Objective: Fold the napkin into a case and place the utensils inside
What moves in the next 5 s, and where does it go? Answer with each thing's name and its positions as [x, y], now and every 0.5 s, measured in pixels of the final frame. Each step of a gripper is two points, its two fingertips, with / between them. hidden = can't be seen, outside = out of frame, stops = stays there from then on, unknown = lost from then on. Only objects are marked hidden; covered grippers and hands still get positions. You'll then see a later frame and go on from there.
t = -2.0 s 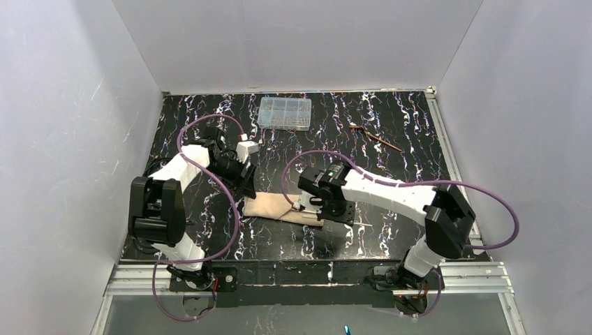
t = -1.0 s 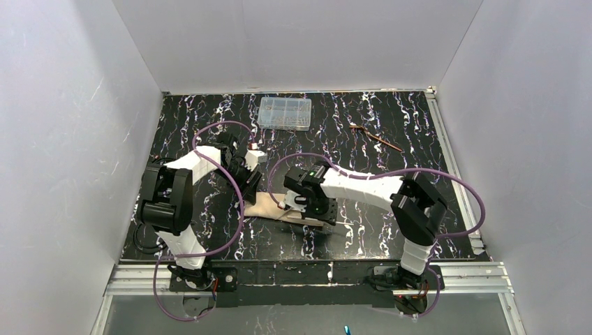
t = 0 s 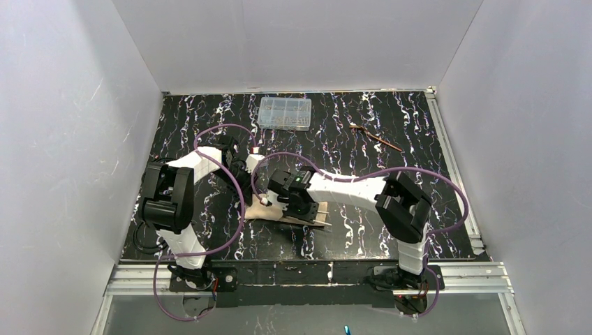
copper fork: [376, 138] [376, 138] [376, 138] hidden [376, 138] [376, 138] [359, 143] [332, 148] [283, 155] [269, 149] [269, 142]
left gripper: [245, 204]/[252, 205] [245, 204]/[252, 205] [245, 204]/[252, 205] [243, 197]/[251, 200] [237, 179]/[251, 185] [226, 164]/[243, 168] [224, 162]/[240, 167] [234, 163]/[250, 167] [252, 165]/[266, 168] [255, 166]/[267, 167] [251, 167]/[261, 168]
right gripper: [308, 221]/[310, 216] [302, 218]/[303, 213] [298, 199]/[314, 193] [327, 148]/[337, 150] [346, 133]/[356, 130] [350, 131]/[359, 128] [356, 130]/[361, 129] [336, 128]/[339, 126] [292, 131]/[291, 125] [287, 136]/[283, 125] [285, 145]/[278, 129]

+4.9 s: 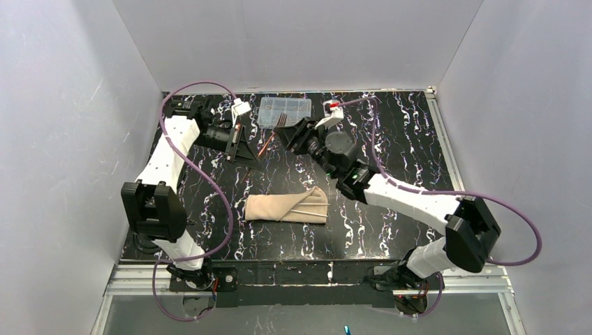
copper fork: [270, 139] [260, 162] [257, 174] [263, 177] [300, 185] [323, 200] [322, 204] [320, 206] [314, 207] [301, 206] [290, 206]
left gripper: [252, 166]/[262, 167] [246, 179]/[254, 180] [245, 186]/[251, 188] [245, 188]/[252, 191] [247, 196]/[257, 200] [250, 202]/[259, 205] stops
right gripper: [285, 145]/[277, 129] [288, 143]/[288, 135] [285, 153]/[285, 149] [292, 160]/[290, 156] [331, 176]/[329, 172] [354, 195]/[352, 192] [354, 200]/[352, 196] [351, 204]/[349, 201] [344, 206]/[343, 202] [332, 205]/[330, 201] [319, 205]/[318, 202]

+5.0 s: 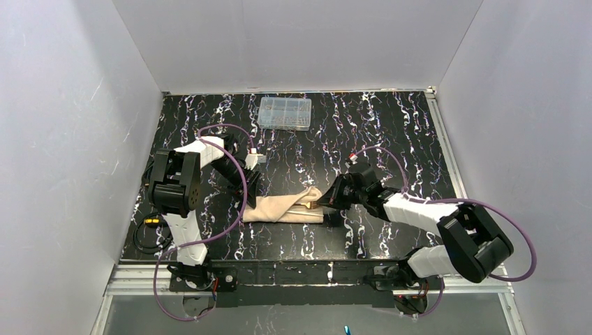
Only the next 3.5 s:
left gripper: [248, 205]/[255, 208] [247, 205]/[254, 209] [248, 205]/[255, 209] [236, 195]/[245, 194] [223, 184]/[234, 178] [228, 192]/[239, 182] [230, 200]/[242, 190] [220, 192]/[234, 189]
right gripper: [318, 205]/[317, 202] [312, 204]/[310, 200] [322, 205]/[306, 199] [350, 199]/[346, 198] [378, 193]/[387, 196] [386, 191]/[399, 196] [378, 187]/[393, 193] [379, 184]/[394, 190]

